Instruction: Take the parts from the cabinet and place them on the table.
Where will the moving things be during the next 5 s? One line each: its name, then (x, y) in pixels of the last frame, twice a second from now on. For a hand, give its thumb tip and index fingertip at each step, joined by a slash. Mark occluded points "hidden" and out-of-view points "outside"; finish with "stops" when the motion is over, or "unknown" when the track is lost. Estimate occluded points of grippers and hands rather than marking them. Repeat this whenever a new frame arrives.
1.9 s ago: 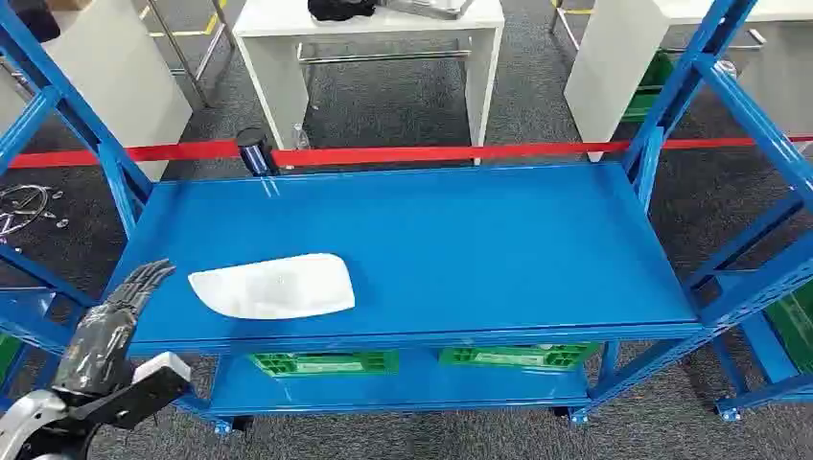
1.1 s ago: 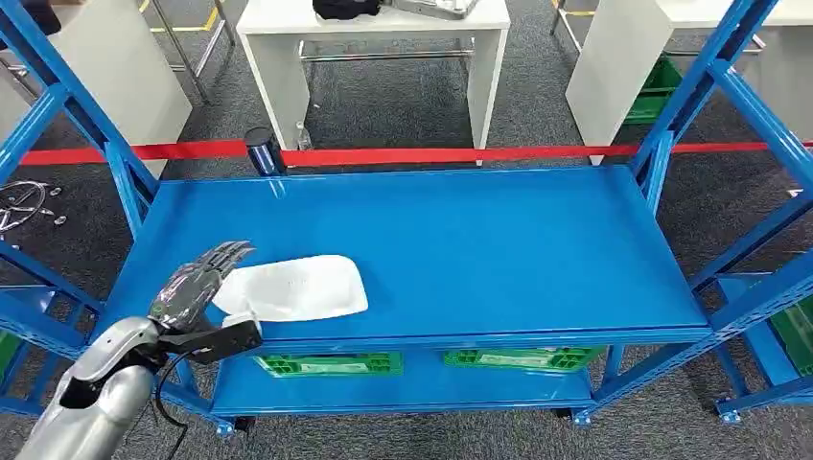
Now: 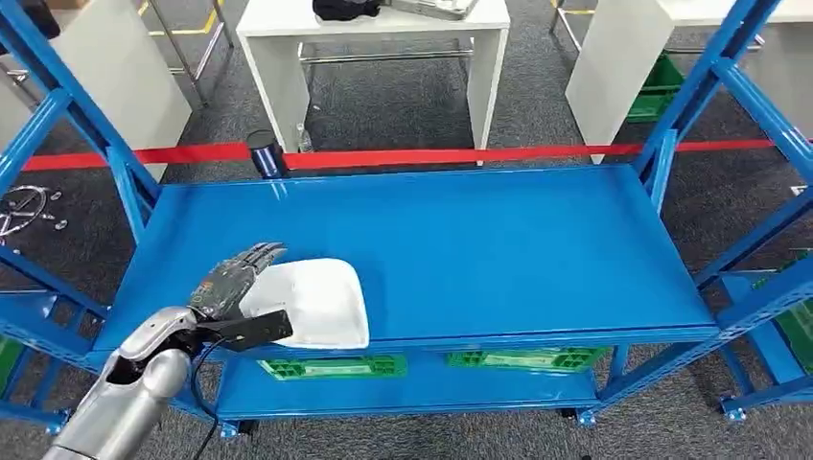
white plastic mirror cover: (306, 302) (319, 306) (309, 306) (313, 300) (319, 293) (320, 292) (312, 293) (323, 289) (320, 288) (312, 287) (310, 286)
left robot hand: (271, 316)/(287, 249) (240, 229)/(207, 136) (254, 265)/(228, 168) (261, 288)/(243, 190) (254, 295)/(247, 203) (247, 315)/(254, 229) (244, 351)/(270, 274) (247, 366)/(280, 295) (257, 364)/(292, 295) (263, 348)/(294, 280) (273, 344)/(302, 277)

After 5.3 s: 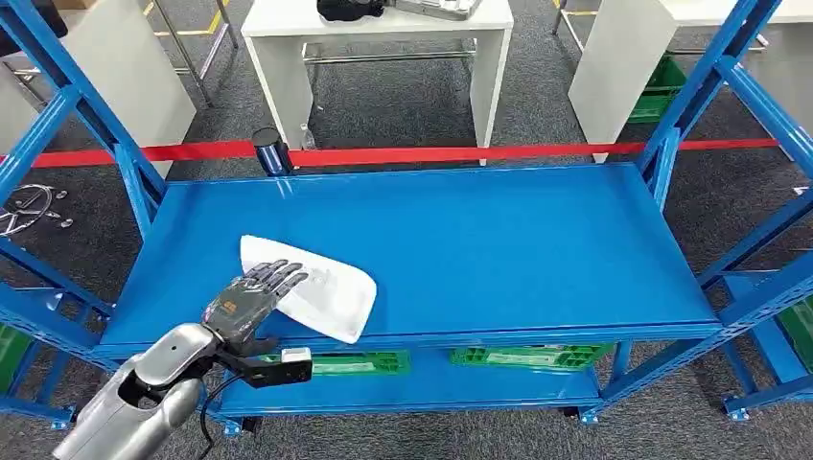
white plastic mirror cover: (309, 286) (330, 282) (321, 281) (309, 278) (311, 251) (213, 199) (152, 304) (231, 266) (317, 212) (364, 210) (394, 213)
left robot hand: (280, 341)/(307, 274) (296, 327)/(325, 264) (296, 315)/(316, 281) (297, 306)/(309, 286) (300, 283)/(289, 260) (233, 248)/(221, 195) (210, 315)/(218, 261) (254, 324)/(251, 263) (294, 310)/(281, 243) (311, 300)/(299, 234) (325, 300)/(312, 231)

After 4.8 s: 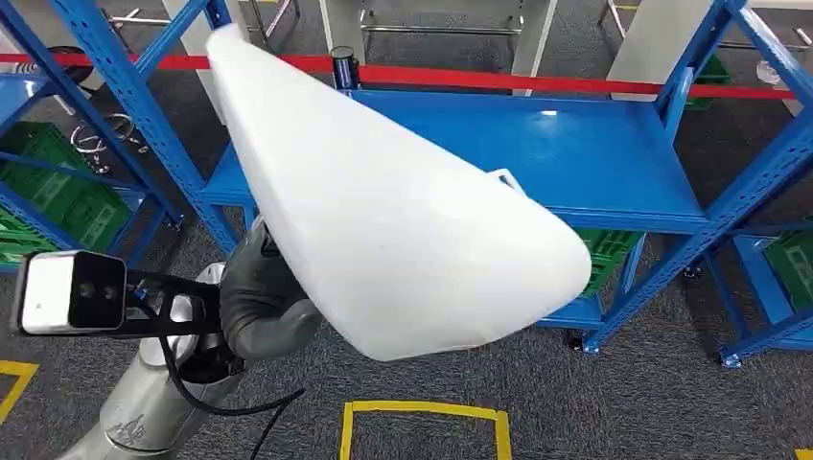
white plastic mirror cover: (385, 213) (406, 212) (432, 224) (450, 237) (460, 246) (457, 259) (462, 269) (462, 271) (469, 281) (474, 284) (480, 282)
left robot hand: (320, 301)/(309, 233) (332, 299)/(318, 229) (344, 310)/(330, 236) (356, 317)/(342, 243) (360, 323)/(347, 247) (356, 332)/(340, 253) (356, 339)/(340, 257) (356, 337)/(342, 257) (359, 344)/(345, 261) (363, 346)/(349, 261) (368, 344)/(354, 259)

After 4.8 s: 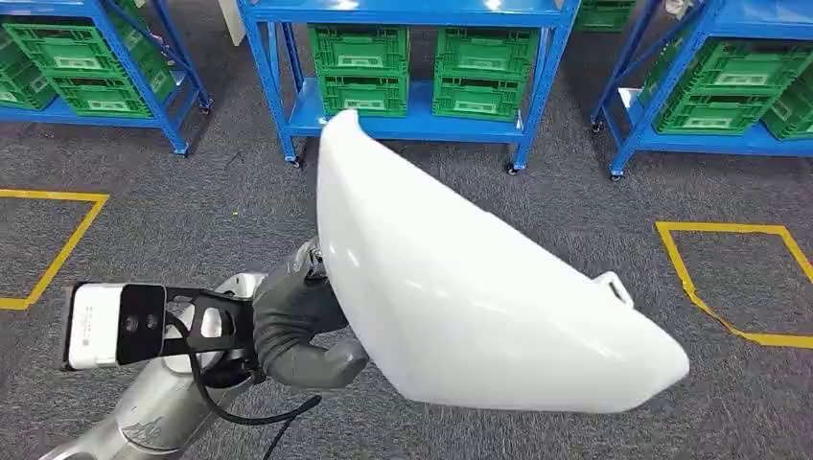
white plastic mirror cover: (483, 285) (476, 278) (483, 276) (480, 277) (480, 292) (502, 340) (525, 388) (530, 414) (532, 413) (541, 394) (515, 380)
left robot hand: (368, 346)/(354, 259) (367, 342)/(354, 259) (370, 343)/(356, 258) (368, 344)/(356, 259) (365, 353)/(351, 264) (381, 377)/(378, 282) (398, 400)/(406, 300) (405, 412)/(419, 309) (410, 410)/(424, 309) (417, 405)/(426, 304) (393, 400)/(396, 297)
human hand: outside outside outside outside outside outside outside outside outside (126, 81)/(115, 82) (217, 49)/(208, 44)

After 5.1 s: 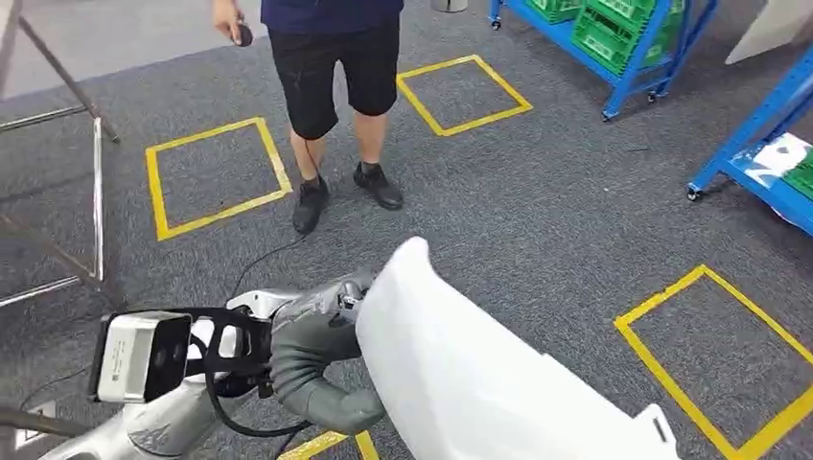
white plastic mirror cover: (508, 377) (479, 366) (495, 351) (500, 347) (494, 325) (509, 339) (510, 340) (521, 352) (517, 348) (526, 356) (521, 351)
left robot hand: (387, 399)/(389, 296) (367, 388)/(363, 294) (388, 377)/(382, 284) (392, 377)/(388, 285) (386, 363)/(382, 276) (401, 370)/(398, 285) (402, 371)/(397, 283) (409, 377)/(405, 286) (404, 375)/(400, 282) (413, 380)/(414, 286) (410, 378)/(409, 285)
human hand: (238, 42)/(229, 37) (283, 43)/(273, 38) (355, 38)/(346, 32) (415, 39)/(407, 32) (492, 46)/(485, 37) (564, 55)/(558, 44) (653, 82)/(650, 70) (743, 116)/(742, 102) outside outside outside

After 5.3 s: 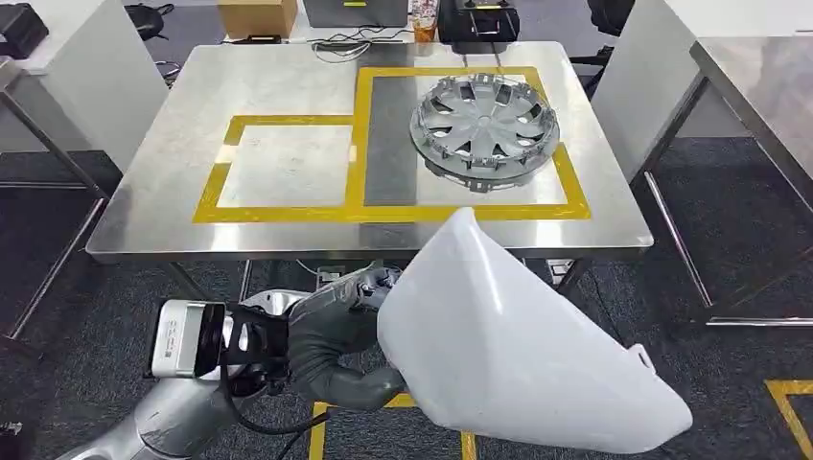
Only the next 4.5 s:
white plastic mirror cover: (518, 348) (512, 342) (506, 335) (504, 331) (509, 333) (511, 340) (510, 341) (511, 344) (518, 352) (514, 349)

